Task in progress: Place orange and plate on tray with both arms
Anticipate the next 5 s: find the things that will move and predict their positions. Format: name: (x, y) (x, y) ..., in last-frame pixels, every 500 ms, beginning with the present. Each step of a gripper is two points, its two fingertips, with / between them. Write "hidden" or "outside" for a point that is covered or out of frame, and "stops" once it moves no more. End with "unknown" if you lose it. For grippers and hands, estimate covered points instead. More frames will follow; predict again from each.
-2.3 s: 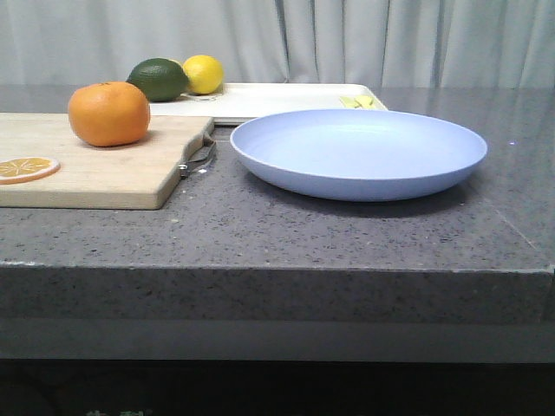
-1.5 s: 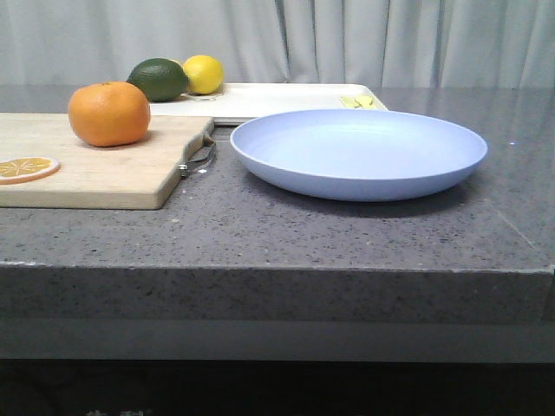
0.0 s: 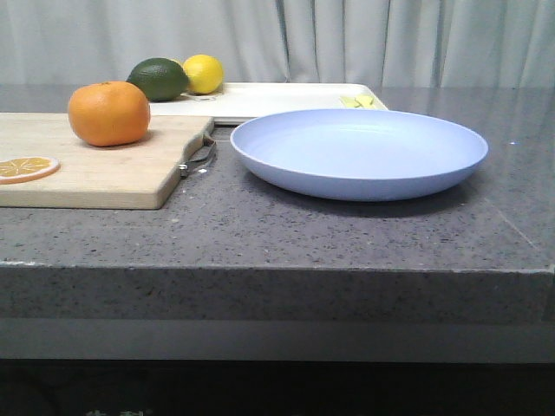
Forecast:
orange: (109, 114) (109, 114) (109, 114) (109, 114) (109, 114) (109, 102) (124, 66) (270, 84) (343, 127) (348, 133) (348, 133)
robot's left gripper: outside outside outside (49, 99)/(125, 90) (150, 146)/(212, 146) (146, 188)/(205, 192) (160, 142)/(206, 142) (330, 149)/(384, 148) (395, 198)/(461, 206) (376, 130)/(438, 140) (410, 111)/(411, 111)

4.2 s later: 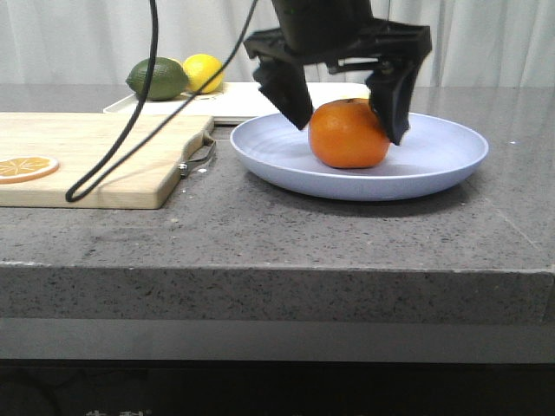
orange: (348, 133) (348, 133) (348, 133) (348, 133) (348, 133) (348, 133) (348, 133) (348, 133) (345, 128) (310, 77) (275, 25)
light blue plate: (359, 154) (359, 154) (359, 154) (359, 154) (359, 154) (359, 154) (359, 154) (359, 154) (356, 150) (319, 97) (281, 44)
robot's left gripper: (387, 186)/(465, 198) (396, 114)/(418, 117) (404, 85)/(404, 85) (135, 79)/(135, 79) outside outside stops
robot's right gripper: outside outside outside outside outside outside outside (494, 91)/outside (454, 130)/(483, 135) (449, 100)/(454, 101) (373, 25)/(376, 27)

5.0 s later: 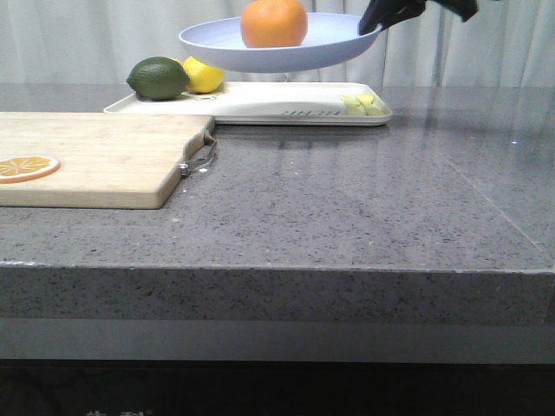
orange: (274, 23) (263, 64) (257, 80) stops
light blue plate: (280, 42) (266, 78) (262, 93) stops
robot's right gripper: (371, 25)/(374, 27) (339, 69)/(342, 70) (336, 76)/(343, 81) (354, 31)/(368, 37) outside outside outside stops

